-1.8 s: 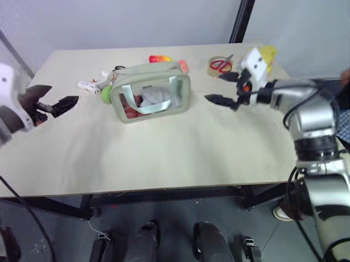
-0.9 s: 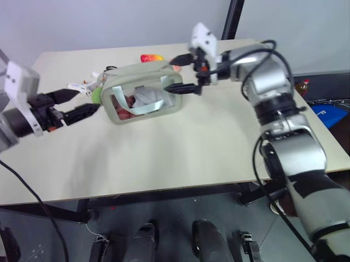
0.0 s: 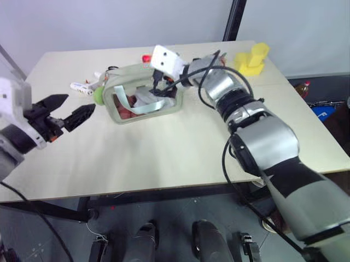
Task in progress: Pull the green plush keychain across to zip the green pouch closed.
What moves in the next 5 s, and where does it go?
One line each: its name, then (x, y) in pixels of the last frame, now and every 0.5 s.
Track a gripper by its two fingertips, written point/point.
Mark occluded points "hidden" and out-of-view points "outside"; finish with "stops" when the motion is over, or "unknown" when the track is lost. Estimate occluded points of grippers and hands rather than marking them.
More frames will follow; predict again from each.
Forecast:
green pouch with clear window: (142, 92) (140, 93) (142, 99) (143, 108) (140, 120) (135, 130) (132, 130) stops
green plush ring keychain: (100, 96) (99, 96) (97, 99) (95, 109) (88, 118) (80, 121) (79, 122) (79, 124) (80, 124) (79, 122) (84, 108)
left gripper: (69, 96)/(96, 105) (79, 94)/(104, 105) (77, 89)/(102, 101) (75, 85)/(100, 98) (77, 86)/(102, 99) (77, 87)/(101, 100) (38, 86)/(62, 96) (31, 97)/(52, 106) (60, 111)/(75, 124) (74, 119)/(79, 126) (81, 104)/(82, 108)
right gripper: (150, 76)/(149, 91) (151, 81)/(150, 88) (158, 87)/(156, 93) (162, 98)/(159, 105) (159, 110)/(157, 116) (160, 113)/(158, 126) (174, 103)/(176, 129) (167, 123)/(166, 131) stops

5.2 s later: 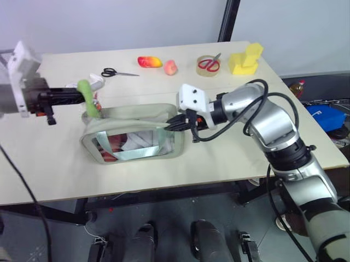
green pouch with clear window: (132, 133) (131, 133) (130, 133) (129, 133) (130, 133) (132, 131) (135, 131) (136, 131) (138, 129) (140, 128) (142, 128)
green plush ring keychain: (89, 99) (116, 110) (112, 109) (110, 108) (112, 106) (115, 104) (117, 104) (125, 100) (160, 92) (199, 98) (200, 121)
left gripper: (85, 94)/(85, 98) (113, 99)/(115, 107) (83, 81)/(94, 106) (89, 116)/(101, 139) (87, 130)/(91, 133) (90, 128)/(93, 130) (92, 128)/(95, 131) (94, 128)/(97, 131) (96, 128)/(99, 131) (98, 125)/(103, 131) (99, 118)/(110, 132)
right gripper: (166, 122)/(164, 128) (164, 121)/(162, 127) (163, 121)/(161, 127) (161, 121)/(159, 128) (162, 121)/(159, 128) (168, 112)/(168, 130) (136, 81)/(125, 98) (130, 94)/(121, 103) (165, 87)/(162, 90) (206, 88)/(201, 94) (213, 101)/(203, 111)

